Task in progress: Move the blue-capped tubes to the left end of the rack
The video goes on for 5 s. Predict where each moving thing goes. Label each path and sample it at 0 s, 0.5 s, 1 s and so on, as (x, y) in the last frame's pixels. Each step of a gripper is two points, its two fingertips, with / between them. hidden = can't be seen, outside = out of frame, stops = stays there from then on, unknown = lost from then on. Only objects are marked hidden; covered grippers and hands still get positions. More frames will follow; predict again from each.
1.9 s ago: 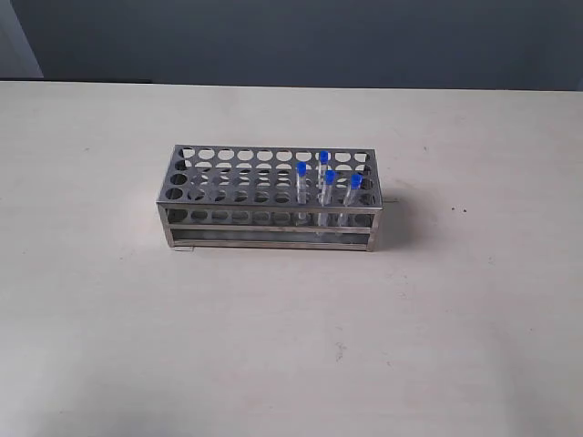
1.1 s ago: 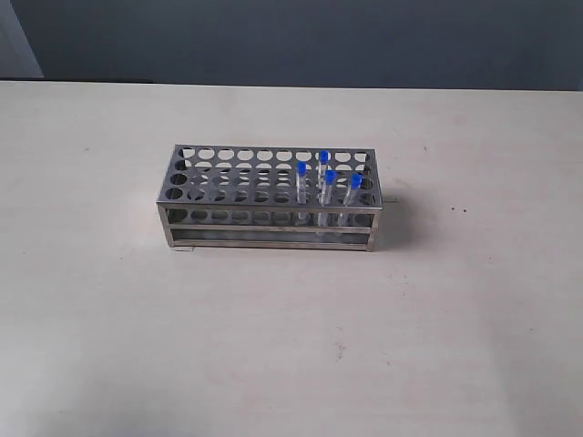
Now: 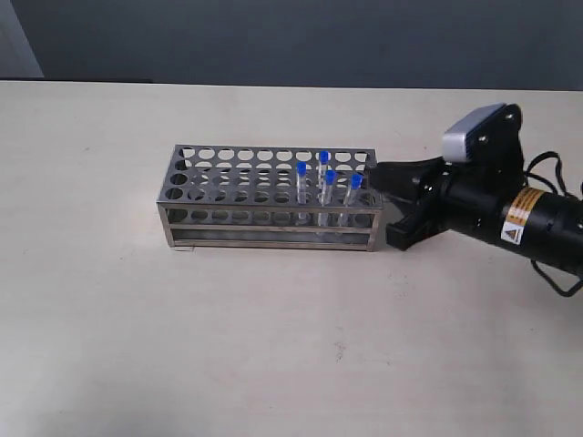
blue-capped clear test tube: (347, 206) (347, 206) (347, 206) (347, 206) (347, 206) (347, 206) (345, 206) (356, 133) (247, 60) (186, 97) (172, 123)
robot's right gripper: (370, 175)/(377, 170) (351, 195)/(375, 174) (339, 187)/(362, 167) (340, 191)/(362, 170) (338, 196)/(360, 174) (337, 193)/(360, 171) (340, 199)/(348, 190) (351, 142)/(360, 132) (245, 27)/(256, 16) (149, 85)/(159, 75) (159, 107)/(169, 99)

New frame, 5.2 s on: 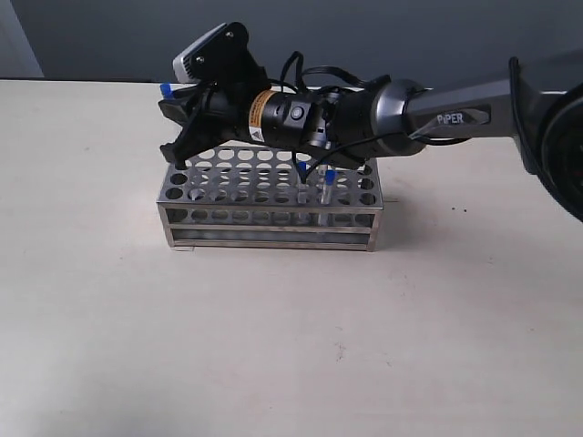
blue-capped clear test tube: (174, 123) (180, 139) (186, 156) (188, 162) stops
blue-capped clear test tube: (325, 203) (325, 203) (325, 203) (325, 203) (325, 203) (325, 203) (325, 200) (307, 164) (230, 75) (208, 112) (185, 148)
robot's right gripper: (165, 107)/(175, 99) (173, 135)/(183, 128) (170, 144)/(197, 126) (247, 22)/(282, 2) (303, 153)/(334, 133) (312, 175)/(342, 159) (316, 184)/(335, 174) (322, 130)/(332, 124) (190, 64)/(200, 57) (162, 108)/(171, 101) (166, 131)/(175, 124)

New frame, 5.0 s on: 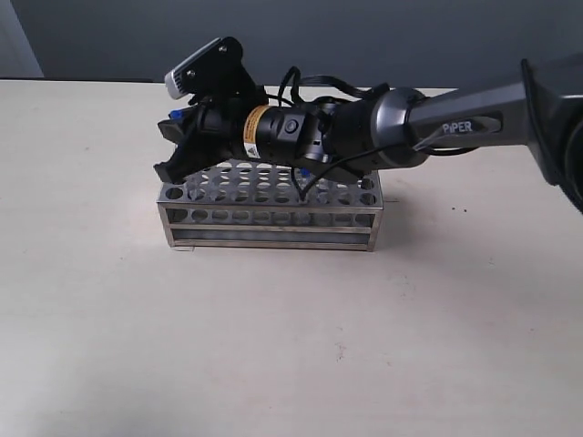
blue-capped clear test tube: (185, 148) (187, 164) (189, 179) stops
blue-capped clear test tube: (322, 182) (322, 182) (322, 182) (322, 182) (322, 182) (324, 173) (237, 124) (175, 128) (175, 156) (176, 155) (179, 167)
robot's right gripper: (166, 131)/(175, 124) (158, 151)/(181, 132) (299, 100)/(325, 87) (307, 145)/(332, 132) (311, 161)/(335, 150) (319, 162)/(328, 157) (243, 23)/(254, 16) (155, 135)/(165, 126) (156, 132)/(165, 123) (159, 134)/(168, 126) (162, 158)/(170, 151)

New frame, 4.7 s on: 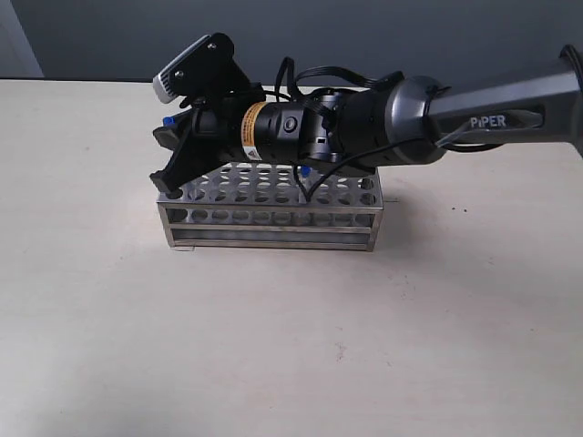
blue-capped clear test tube: (177, 155) (180, 176) (182, 192) stops
blue-capped clear test tube: (303, 195) (303, 195) (303, 195) (303, 195) (303, 195) (302, 194) (297, 158) (239, 106) (178, 147) (170, 177) (170, 184)
robot's right gripper: (159, 136)/(169, 127) (158, 166)/(172, 153) (159, 91)/(183, 72) (271, 107)/(294, 93) (287, 162)/(309, 150) (290, 172)/(307, 163) (294, 143)/(303, 138) (229, 39)/(239, 32) (139, 128)/(148, 120) (144, 145)/(152, 138) (142, 162)/(163, 141)

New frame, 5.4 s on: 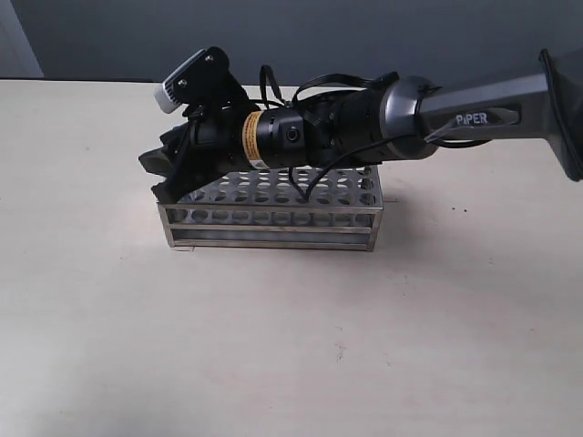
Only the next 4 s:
blue-capped clear test tube: (170, 188) (183, 204) stops
robot's right gripper: (142, 162)/(164, 141) outside outside outside outside outside outside stops

